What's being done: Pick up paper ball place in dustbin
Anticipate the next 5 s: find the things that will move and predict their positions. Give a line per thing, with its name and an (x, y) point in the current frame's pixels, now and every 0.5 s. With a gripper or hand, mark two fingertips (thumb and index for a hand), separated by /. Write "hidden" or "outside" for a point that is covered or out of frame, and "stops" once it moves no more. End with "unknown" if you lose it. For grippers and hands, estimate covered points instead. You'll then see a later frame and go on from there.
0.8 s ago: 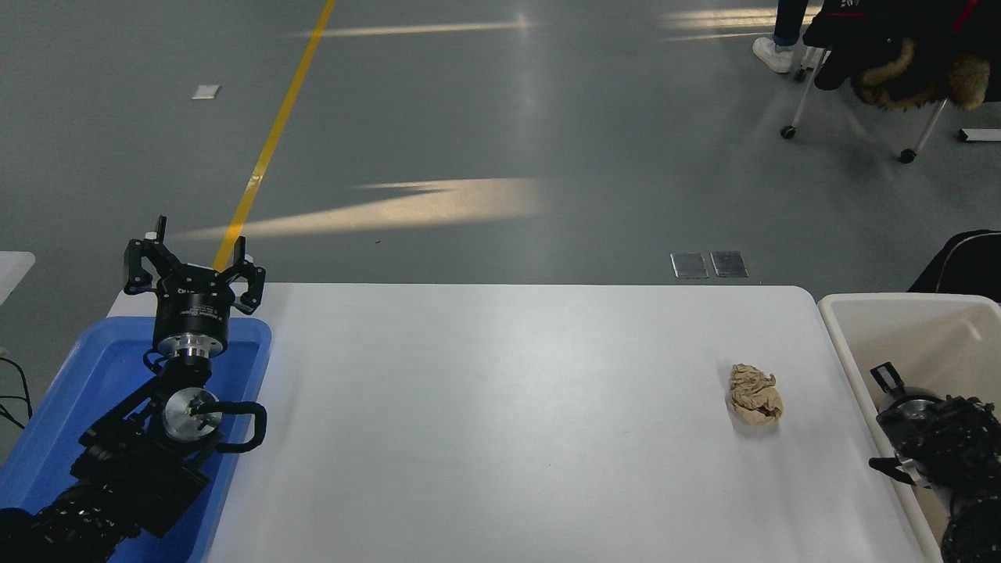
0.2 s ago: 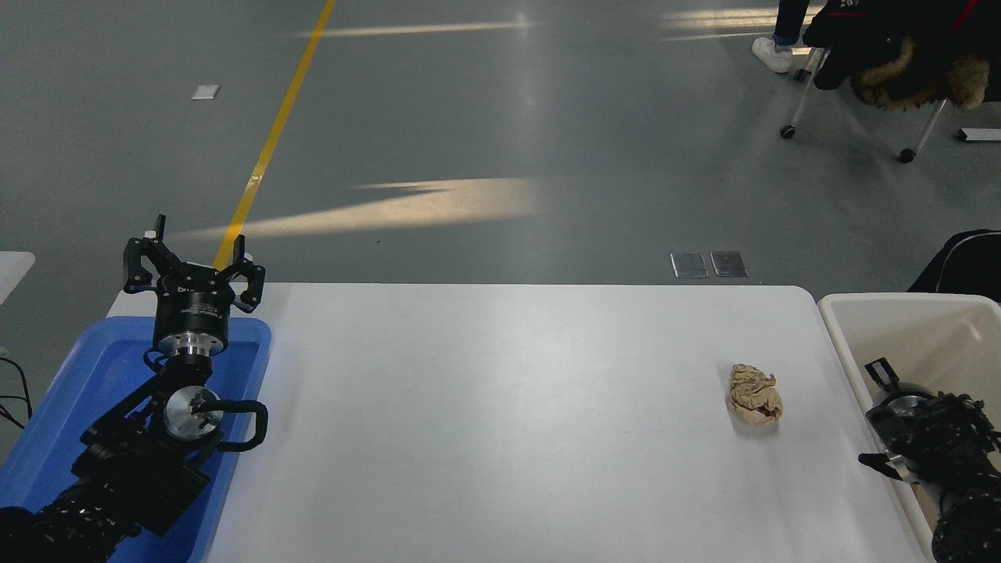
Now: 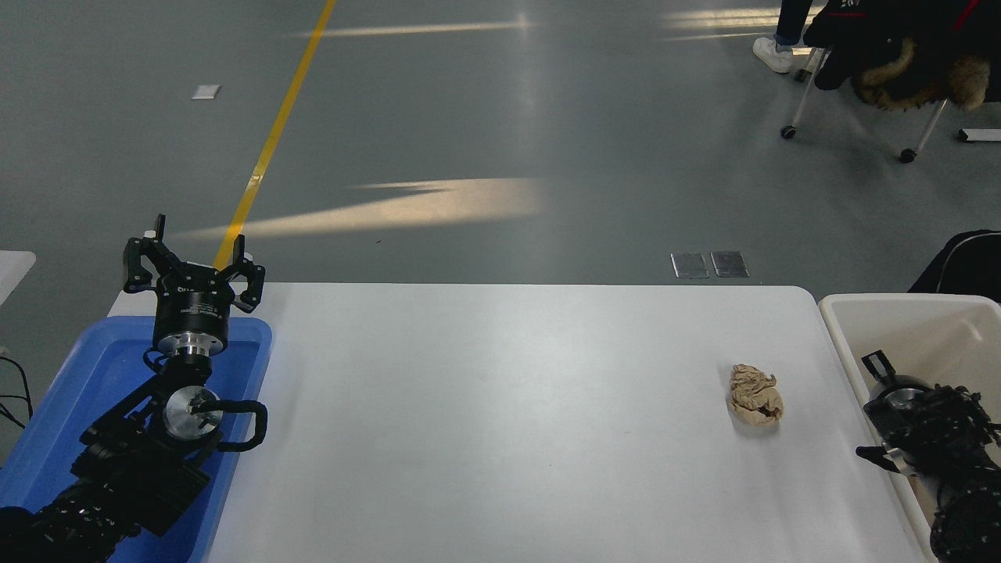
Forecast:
crumpled brown paper ball: (755, 394) (755, 394) (755, 394) (755, 394) (755, 394) (755, 394) (755, 394) (755, 394) (759, 394) (777, 377) (787, 345)
robot's right gripper: (896, 380)/(896, 380) (864, 309)/(899, 362) (745, 261)/(805, 300) (662, 277)/(754, 294) (663, 293)/(765, 297) (701, 323)/(778, 334) (716, 367)/(779, 379) (722, 381)/(783, 387) (757, 393)/(757, 393) (781, 379)/(781, 379) (794, 351)/(794, 351)

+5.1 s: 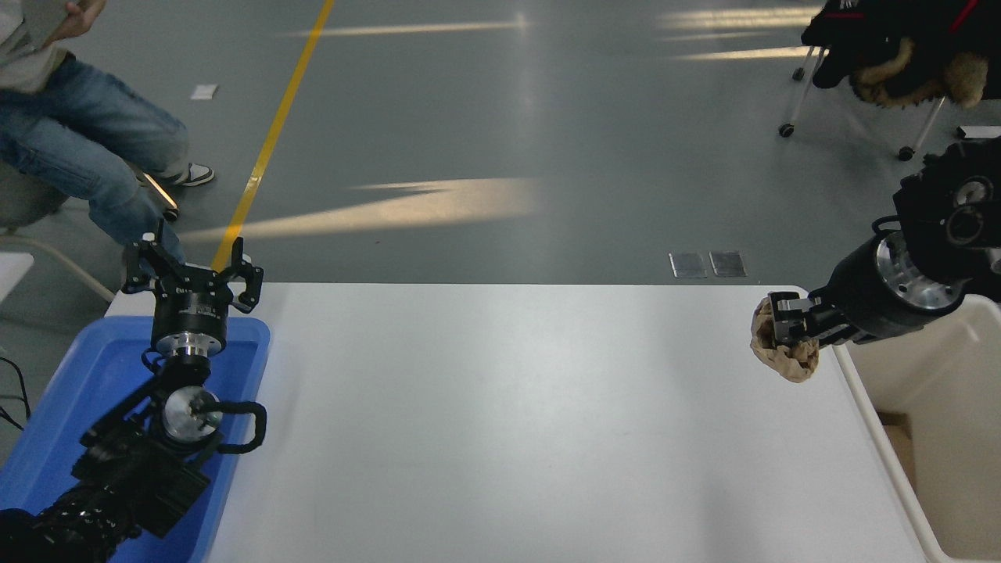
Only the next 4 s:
crumpled brown paper ball: (785, 338) (791, 298) (931, 291) hidden hidden (993, 450) hidden hidden hidden
person's hand: (72, 5)/(98, 3) (32, 91)/(44, 99) (39, 26)/(19, 42) (37, 42)/(24, 53) (30, 61)/(20, 69) (20, 78)/(11, 87) (22, 96)/(14, 103) (24, 102)/(16, 109) (25, 104)/(17, 111)
robot's right gripper: (792, 339)/(792, 339) (805, 298)/(805, 298) (935, 288)/(935, 288) outside outside (988, 419)/outside (999, 432)/outside (988, 394)/outside (920, 315)/(993, 358)

